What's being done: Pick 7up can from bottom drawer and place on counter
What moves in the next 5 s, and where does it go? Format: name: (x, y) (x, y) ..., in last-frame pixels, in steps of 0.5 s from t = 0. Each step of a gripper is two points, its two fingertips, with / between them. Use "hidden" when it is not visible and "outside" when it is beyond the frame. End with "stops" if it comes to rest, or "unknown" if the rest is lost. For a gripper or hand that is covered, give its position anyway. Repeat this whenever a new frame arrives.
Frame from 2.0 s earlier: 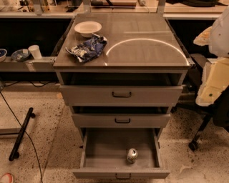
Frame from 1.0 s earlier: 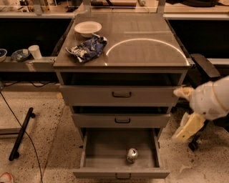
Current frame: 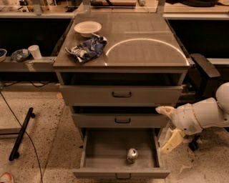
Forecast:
robot gripper: (156, 109)/(162, 152) (139, 114)/(141, 155) (122, 118)/(120, 158) (125, 119)/(123, 158) (136, 121)/(132, 158) (143, 124)/(139, 158) (144, 127)/(141, 158) (144, 130)/(140, 159) (140, 135)/(138, 160) (136, 140)/(135, 160) (134, 142)/(133, 159)

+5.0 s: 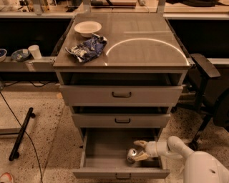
silver 7up can: (132, 156) (132, 156) (132, 156) (132, 156) (132, 156) (132, 156) (132, 156) (134, 152) (135, 140) (136, 133) (140, 132)
robot gripper: (134, 142)/(133, 159) (133, 143)/(132, 160) (132, 144)/(131, 162) (132, 144)/(132, 163) (135, 140)/(135, 168) (132, 145)/(131, 161) (131, 147)/(130, 159) (132, 143)/(131, 155) (133, 133)/(131, 146) (134, 125)/(132, 139) (137, 123)/(137, 138)

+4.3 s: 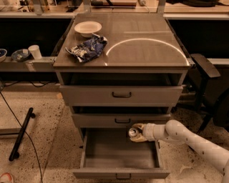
silver 7up can: (134, 134) (139, 132) (143, 131) (148, 124) (155, 106) (160, 90) (160, 79) (157, 69) (153, 56) (151, 46) (147, 44)
robot gripper: (132, 126)/(131, 139) (136, 124)/(135, 138) (140, 122)/(139, 137) (144, 115)/(144, 131) (150, 96)/(150, 114) (155, 79)/(154, 99) (156, 66)/(154, 86) (154, 54)/(151, 73) (151, 40)/(147, 59) (150, 29)/(145, 47) (147, 29)/(141, 42)

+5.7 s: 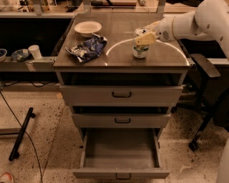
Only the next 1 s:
robot gripper: (142, 28)/(135, 40) (147, 25)/(135, 40) (156, 23)/(136, 46)

